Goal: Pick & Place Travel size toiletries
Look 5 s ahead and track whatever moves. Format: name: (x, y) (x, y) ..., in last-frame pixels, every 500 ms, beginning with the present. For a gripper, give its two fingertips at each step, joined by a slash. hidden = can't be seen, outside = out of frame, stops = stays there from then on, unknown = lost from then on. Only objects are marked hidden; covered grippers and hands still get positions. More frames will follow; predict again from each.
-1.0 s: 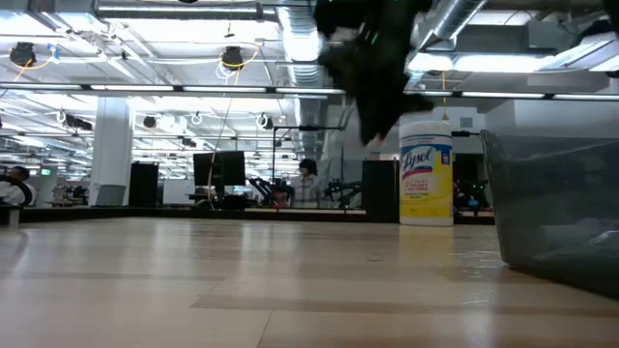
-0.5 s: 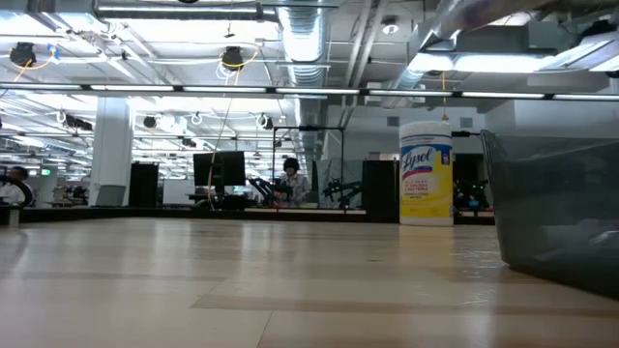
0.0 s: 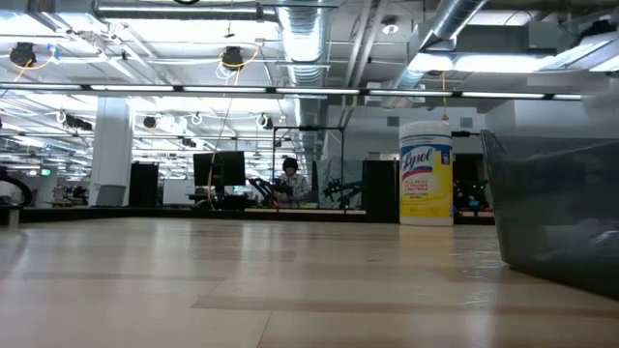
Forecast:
clear plastic toiletry packet: (602, 112) (590, 246) stops
robot's left gripper: outside outside outside outside outside (139, 51)/(112, 12) (140, 44)/(112, 5) stops
robot's right gripper: outside outside outside outside outside outside/(529, 5) (566, 20)/(522, 49) (575, 36)/(525, 59) stops

